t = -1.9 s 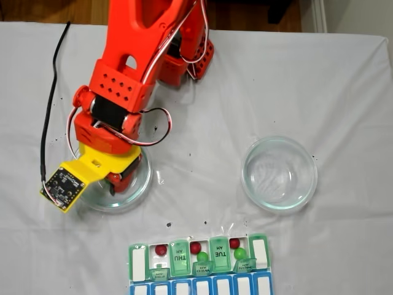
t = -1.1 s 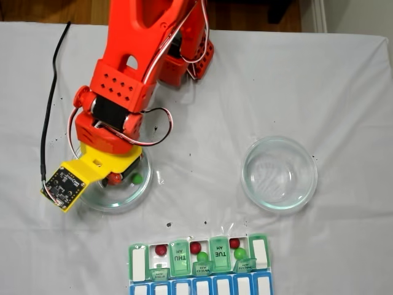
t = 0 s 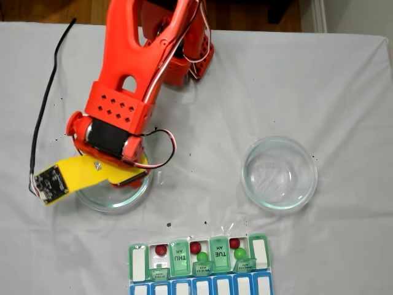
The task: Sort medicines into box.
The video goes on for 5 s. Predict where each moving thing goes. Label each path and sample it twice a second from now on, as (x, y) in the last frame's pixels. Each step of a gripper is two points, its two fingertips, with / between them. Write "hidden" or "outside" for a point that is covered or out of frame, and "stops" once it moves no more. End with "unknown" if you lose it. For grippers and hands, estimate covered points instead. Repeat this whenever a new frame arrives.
green ball pill: hidden hidden hidden hidden hidden (133, 208) hidden (154, 251) (158, 254) (161, 262) (161, 262)
gripper: (133, 167)/(141, 186) (121, 163)/(133, 175) (110, 157)/(122, 162) (120, 151)/(132, 153) (120, 155)/(126, 157) (115, 197)/(121, 202) (153, 234)/(157, 240) (155, 253)/(158, 259) (159, 257)/(163, 263) (160, 263)/(168, 274) (161, 250)/(167, 257)

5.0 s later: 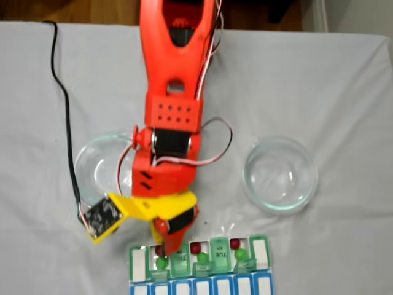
green MON lid: (245, 265) (245, 265) hidden hidden hidden hidden hidden hidden hidden (240, 253) hidden
gripper: (161, 250)/(167, 257) (199, 264)/(199, 264) (262, 287)/(262, 287) (259, 287)/(259, 287) (249, 269)/(249, 269) (245, 255)/(245, 255) (243, 242)/(243, 242) (236, 260)/(236, 260) (202, 294)/(202, 294) (212, 269)/(212, 269) (205, 265)/(205, 265)

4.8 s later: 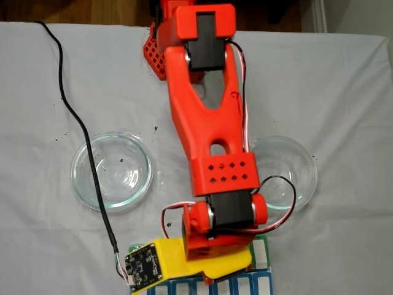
green FRI lid: hidden hidden (160, 274) (160, 274) hidden hidden hidden (160, 261) stops
gripper: (211, 263)/(211, 263) (200, 258)/(200, 258) (205, 240)/(205, 240) (183, 255)/(183, 255) (148, 288)/(148, 288) (158, 287)/(158, 287) (161, 257)/(161, 257) (161, 241)/(161, 241) (158, 242)/(158, 242) (161, 244)/(161, 244) (191, 210)/(191, 210)

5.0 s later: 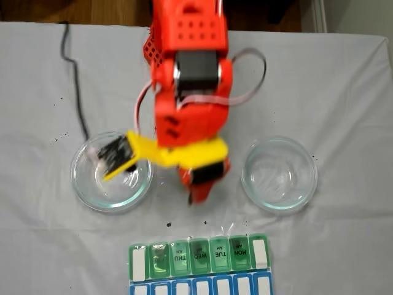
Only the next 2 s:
gripper: (191, 210)/(191, 210) (195, 130)/(195, 130) (196, 128)/(196, 128) stops

